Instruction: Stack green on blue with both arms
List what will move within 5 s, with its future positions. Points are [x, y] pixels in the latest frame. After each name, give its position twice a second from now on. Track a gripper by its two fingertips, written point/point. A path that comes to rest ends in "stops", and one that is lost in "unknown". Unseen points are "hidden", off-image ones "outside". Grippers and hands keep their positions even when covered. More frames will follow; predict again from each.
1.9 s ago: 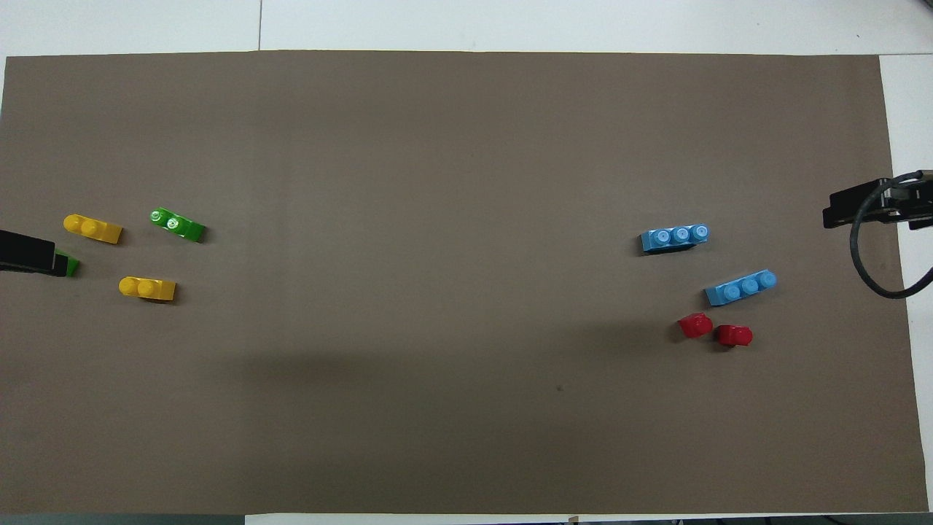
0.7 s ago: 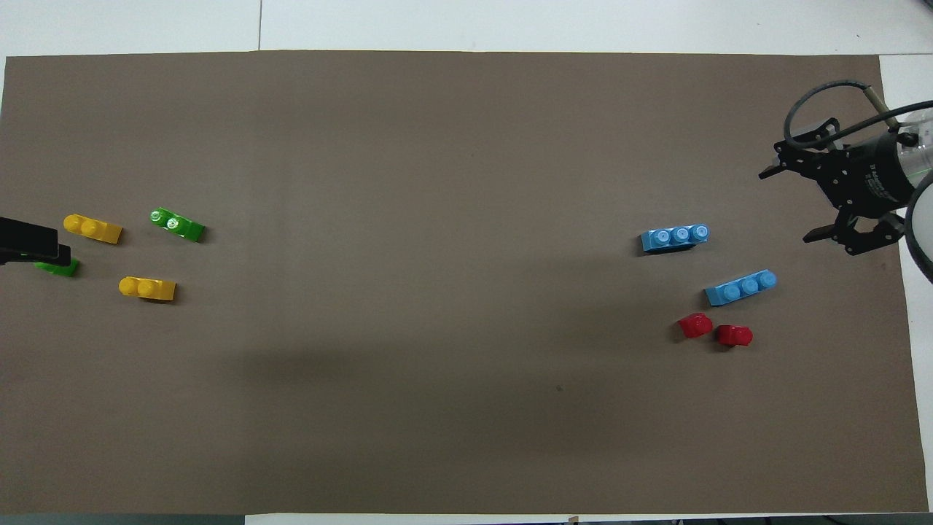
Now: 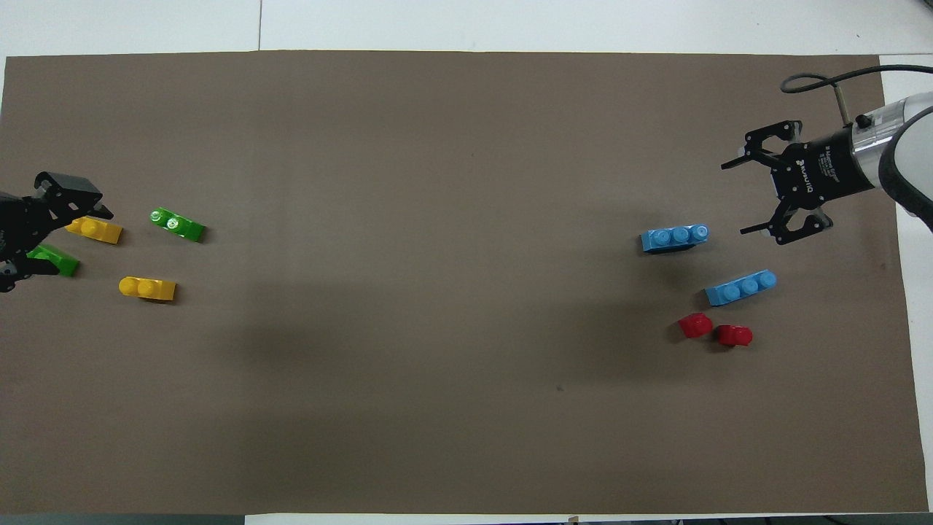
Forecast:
green toy brick: [178, 225] [178, 225] [178, 225] [178, 225] [178, 225] [178, 225] [177, 221] [175, 215] [201, 217] [280, 236] [360, 271]
long blue toy brick: [675, 238] [675, 238] [675, 238] [675, 238] [675, 238] [684, 239] [593, 227] [505, 234] [435, 262] [429, 277] [436, 284]
robot's left gripper: [101, 212]/[51, 263] [131, 195]/[94, 246] [138, 195]/[107, 244] [142, 186]/[126, 239] [158, 188]/[144, 238] [164, 191]/[150, 240] [166, 200]/[157, 231] [163, 202]/[158, 220] [182, 201]/[178, 221] [266, 223]/[265, 246] [353, 258]/[353, 280]
robot's right gripper: [742, 228]/[724, 169] [720, 241]/[702, 190] [710, 253]/[694, 203] [700, 256]/[687, 207] [690, 247]/[684, 226] [702, 241]/[695, 224] [628, 220]/[623, 199] [517, 248]/[514, 226] [444, 279]/[444, 258] [442, 290]/[444, 270] [447, 296]/[450, 277]

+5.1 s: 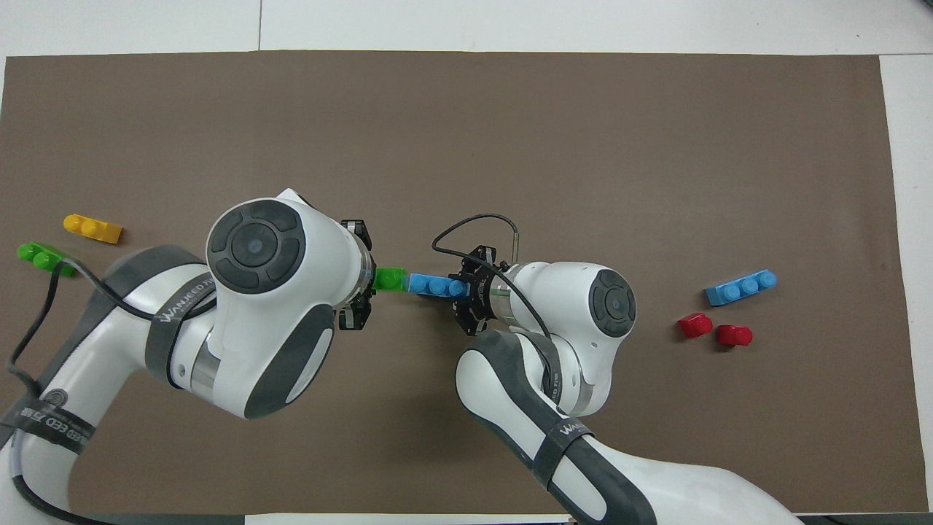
green toy brick: [379, 279] [401, 290] [417, 294] [413, 294] [413, 299] [419, 299] stops
robot's left gripper: [365, 265]/[365, 287] [393, 281]/[392, 302] [405, 279]/[404, 299] [402, 277]/[400, 297] [398, 285]/[395, 304] [407, 286]/[405, 306] [409, 286]/[406, 306] [348, 233]/[343, 290] [269, 202]/[263, 261] [209, 196]/[182, 251] [172, 212]/[118, 249]
robot's right gripper: [450, 297]/[452, 278] [449, 303]/[450, 284] [447, 305]/[449, 286] [446, 309]/[446, 290] [446, 309]/[446, 290] [446, 309]/[447, 290] [446, 309]/[447, 290] [457, 320]/[460, 269] [567, 280]/[566, 226] [700, 262]/[672, 204] [815, 262]/[753, 225]

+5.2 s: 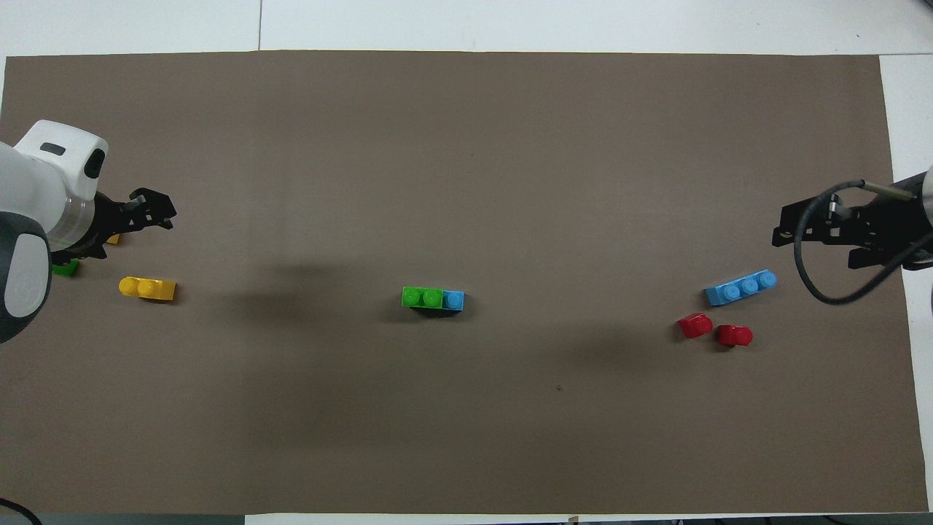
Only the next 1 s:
robot's left gripper: [162, 221]/[100, 249] [129, 235]/[57, 247] [104, 238]/[28, 250]
robot's right gripper: [850, 258]/[779, 238] [879, 248]/[802, 246] [887, 240]/[807, 241]

